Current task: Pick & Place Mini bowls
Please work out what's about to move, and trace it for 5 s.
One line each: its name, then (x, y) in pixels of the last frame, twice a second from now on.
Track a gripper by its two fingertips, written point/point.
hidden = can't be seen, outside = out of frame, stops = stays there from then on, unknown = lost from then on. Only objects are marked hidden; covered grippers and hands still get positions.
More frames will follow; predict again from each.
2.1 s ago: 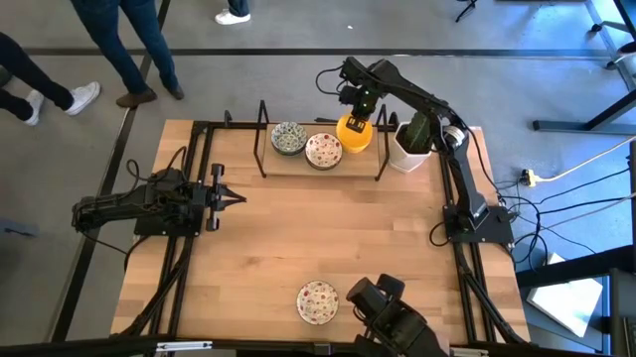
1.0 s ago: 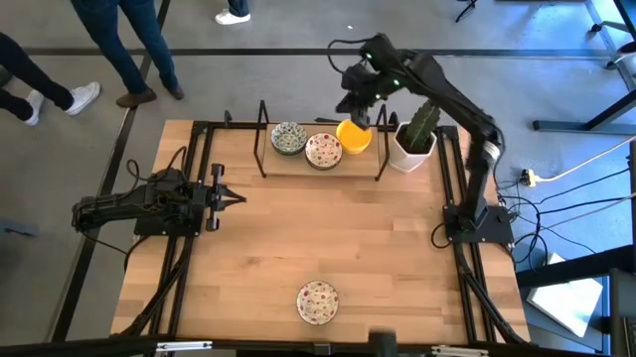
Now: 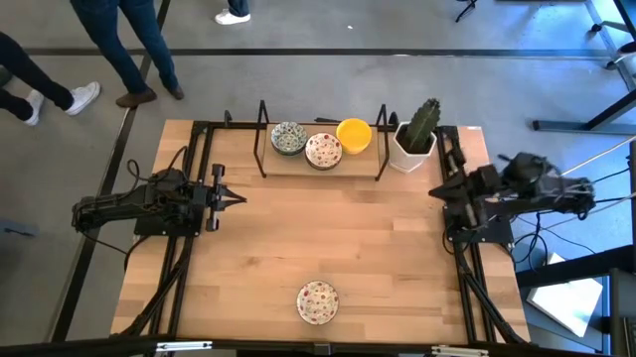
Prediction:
green floral-patterned mini bowl: (317, 302) (317, 302) (317, 302) (317, 302) (317, 302) (317, 302) (317, 302) (317, 302) (314, 302) (309, 302) (305, 297)
robot's left gripper: (247, 200)/(247, 200) (247, 200)/(247, 200) (247, 200)/(247, 201) (249, 192)/(249, 192) (249, 193)/(249, 193) (293, 221)/(293, 221) (312, 254)/(308, 262) (326, 270)/(319, 285) (322, 274)/(316, 289) (322, 273)/(316, 284) (318, 282)/(318, 282)
robot's right gripper: (423, 192)/(423, 192) (407, 209)/(407, 208) (406, 212)/(406, 211) stops

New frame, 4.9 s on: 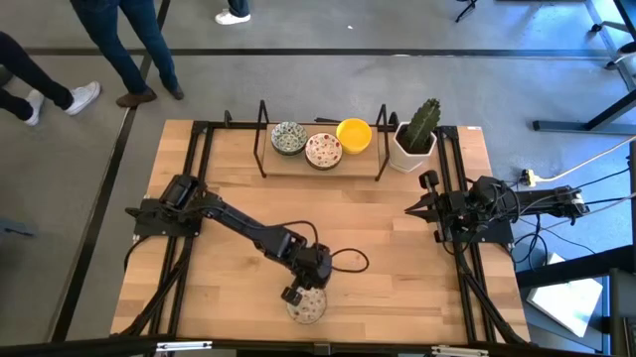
green floral-patterned mini bowl: (306, 302) (302, 274) (275, 213) (270, 207) (267, 200) (272, 189) (281, 175) (314, 155) (326, 145) stops
robot's left gripper: (319, 283)/(318, 284) (316, 255)/(316, 255) (273, 193)/(273, 193) (265, 188)/(265, 188) (262, 183)/(262, 183) (262, 179)/(262, 179) (270, 157)/(270, 158) (320, 138)/(320, 139) (326, 129)/(326, 130) (317, 129)/(317, 129) (320, 135)/(320, 135)

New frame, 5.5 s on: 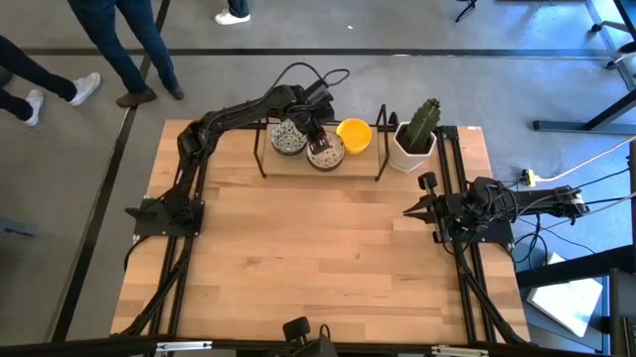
robot's left gripper: (321, 137)/(322, 138) (322, 133)/(325, 140) (323, 120)/(326, 129) (334, 121)/(336, 130) (334, 126)/(335, 133) (344, 145)/(344, 150) (343, 142)/(343, 146) (343, 141)/(343, 144) (339, 151)/(339, 152) (334, 130)/(334, 130) (325, 133)/(325, 134)

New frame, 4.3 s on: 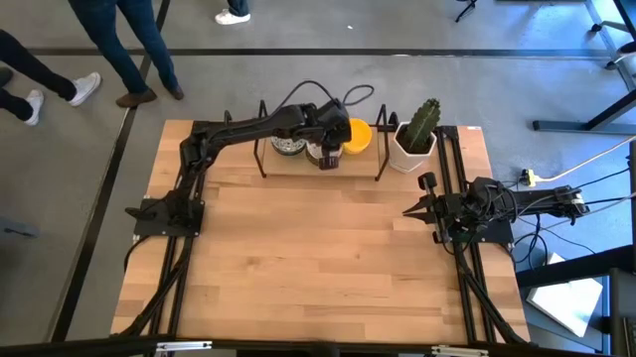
robot's left gripper: (340, 143)/(340, 144) (329, 130)/(329, 131) (328, 131)/(328, 131) (341, 132)/(341, 132) (342, 138)/(343, 138) (328, 134)/(328, 134) (268, 181)/(268, 181) (243, 185)/(243, 186) (247, 199)/(247, 199) (251, 209)/(251, 209) (252, 208)/(252, 208)

